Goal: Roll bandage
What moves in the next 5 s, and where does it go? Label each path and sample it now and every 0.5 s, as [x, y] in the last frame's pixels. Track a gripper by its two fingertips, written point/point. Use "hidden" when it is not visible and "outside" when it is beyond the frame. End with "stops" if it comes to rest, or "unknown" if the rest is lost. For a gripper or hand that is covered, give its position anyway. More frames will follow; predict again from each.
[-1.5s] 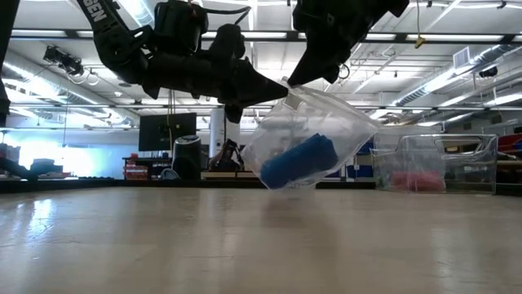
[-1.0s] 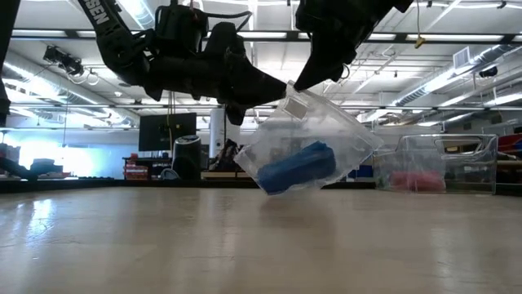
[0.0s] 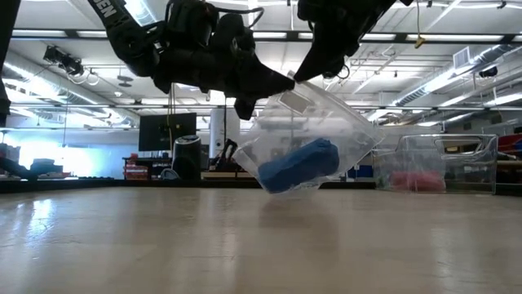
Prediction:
clear zip bag: [305, 135] [295, 120] [285, 106] [276, 91] [278, 88] [302, 80] [304, 75] [329, 67] [358, 62] [391, 87] [407, 125]
blue bandage roll: [299, 165] [286, 149] [273, 132] [260, 116] [263, 113] [302, 108] [303, 99] [330, 89] [361, 81] [402, 93] [422, 136]
robot's left gripper: [293, 85]/[293, 84] [295, 79]/[295, 79] [295, 61]/[295, 61] [289, 37]/[289, 37] [287, 33]/[287, 33] [287, 32]/[287, 32] [287, 22]/[287, 22] [285, 28]/[285, 25] [277, 72]/[276, 64] [262, 76]/[261, 68] [252, 68]/[250, 60]
robot's right gripper: [298, 79]/[298, 79] [304, 82]/[304, 83] [317, 89]/[317, 90] [331, 97]/[331, 98] [342, 99]/[341, 100] [349, 73]/[348, 76] [325, 42]/[326, 48] [325, 42]/[325, 42] [357, 31]/[357, 31] [388, 52]/[388, 52] [409, 98]/[409, 98]

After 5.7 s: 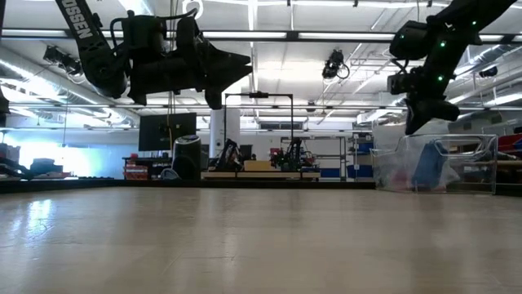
robot's left gripper: [252, 68]/[250, 59] [252, 69]/[250, 60] [246, 49]/[245, 46] [222, 25]/[222, 25] [165, 60]/[165, 60] [159, 79]/[159, 79] [145, 89]/[145, 89] [143, 85]/[143, 85] [143, 85]/[143, 85] [143, 85]/[143, 85] [144, 74]/[144, 73]
robot's right gripper: [407, 134]/[407, 134] [402, 123]/[401, 120] [384, 101]/[384, 101] [343, 71]/[343, 71] [365, 66]/[365, 66] [387, 72]/[387, 72] [405, 81]/[405, 81] [404, 79]/[404, 79] [406, 81]/[406, 81] [400, 92]/[400, 93] [400, 92]/[400, 92]

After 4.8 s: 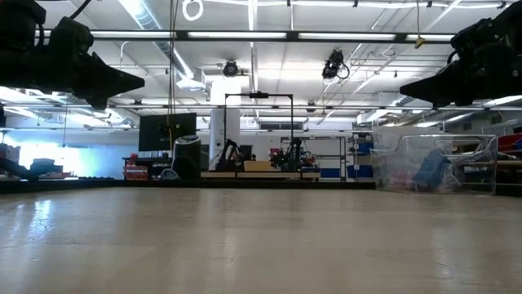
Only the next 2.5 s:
robot's left gripper: [143, 84]/[143, 84] [144, 72]/[144, 72] stops

